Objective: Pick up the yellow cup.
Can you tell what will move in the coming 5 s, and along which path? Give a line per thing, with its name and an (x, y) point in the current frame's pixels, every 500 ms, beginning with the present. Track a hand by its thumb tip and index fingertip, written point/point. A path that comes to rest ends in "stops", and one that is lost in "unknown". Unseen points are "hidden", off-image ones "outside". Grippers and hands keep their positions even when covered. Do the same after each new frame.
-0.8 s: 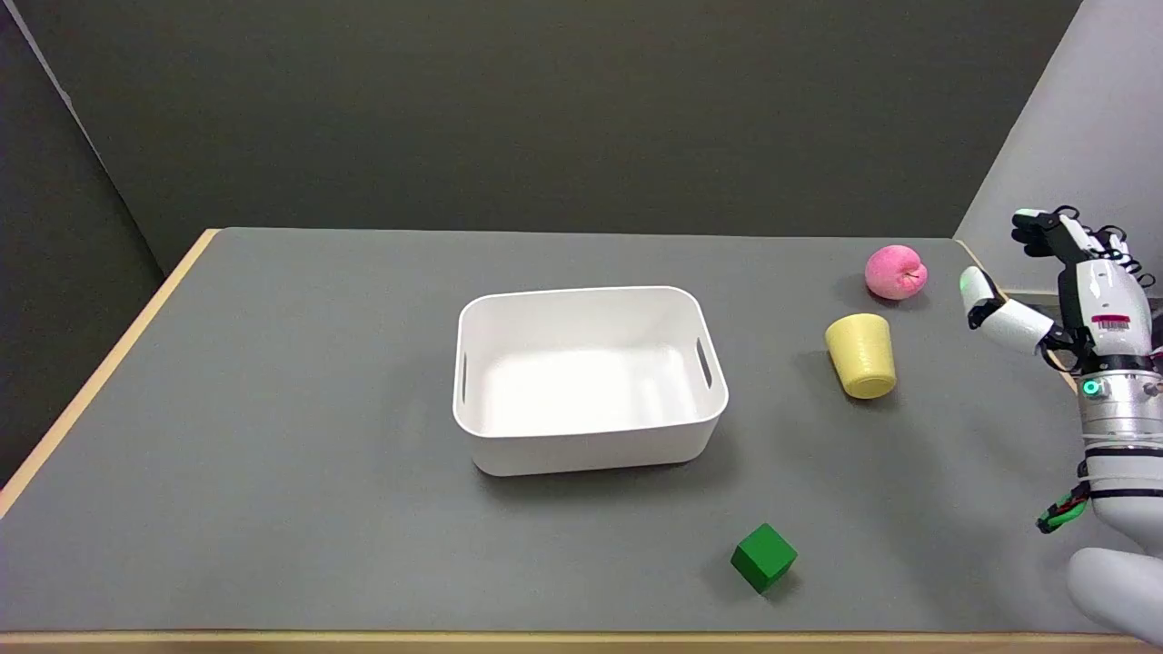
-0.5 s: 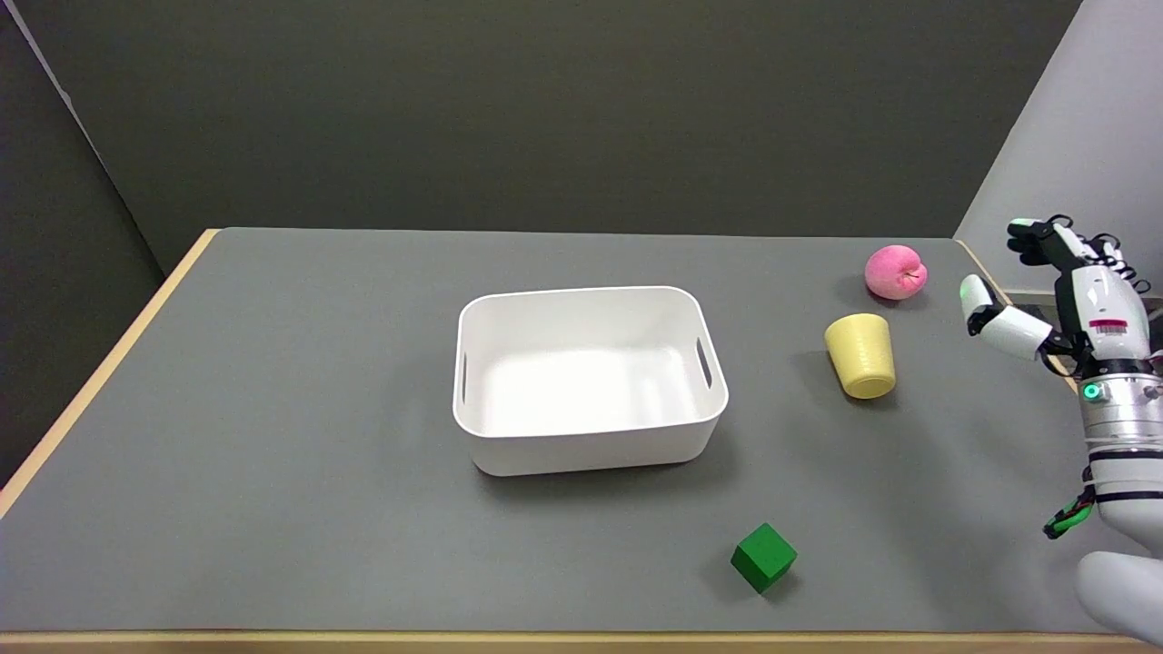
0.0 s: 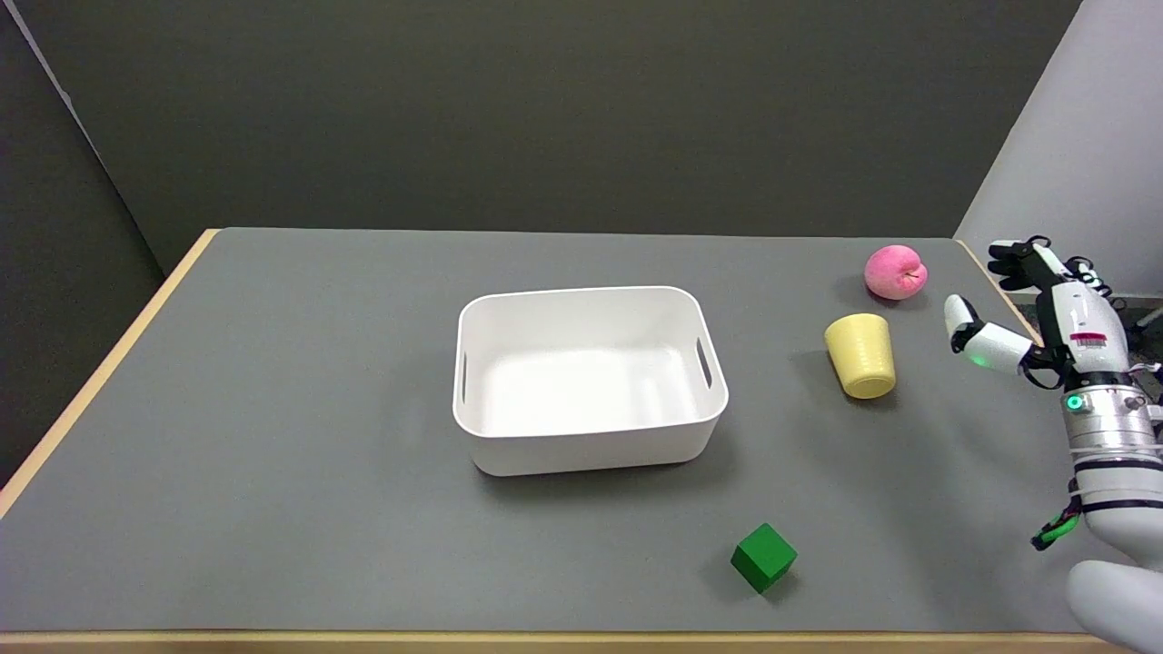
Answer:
yellow cup: (861, 356) (861, 356) (861, 356) (861, 356) (861, 356) (861, 356) (861, 356) (860, 355) (858, 353) (846, 347) (830, 329)
five-fingered robot hand: (954, 300)/(992, 247) (910, 243)/(981, 193) (876, 259)/(972, 222) (840, 282)/(955, 256) (806, 331)/(915, 302) (813, 340)/(919, 313) (820, 349)/(924, 325) (814, 351)/(915, 328) (805, 351)/(904, 330) (800, 358)/(885, 328) (792, 348)/(871, 308)

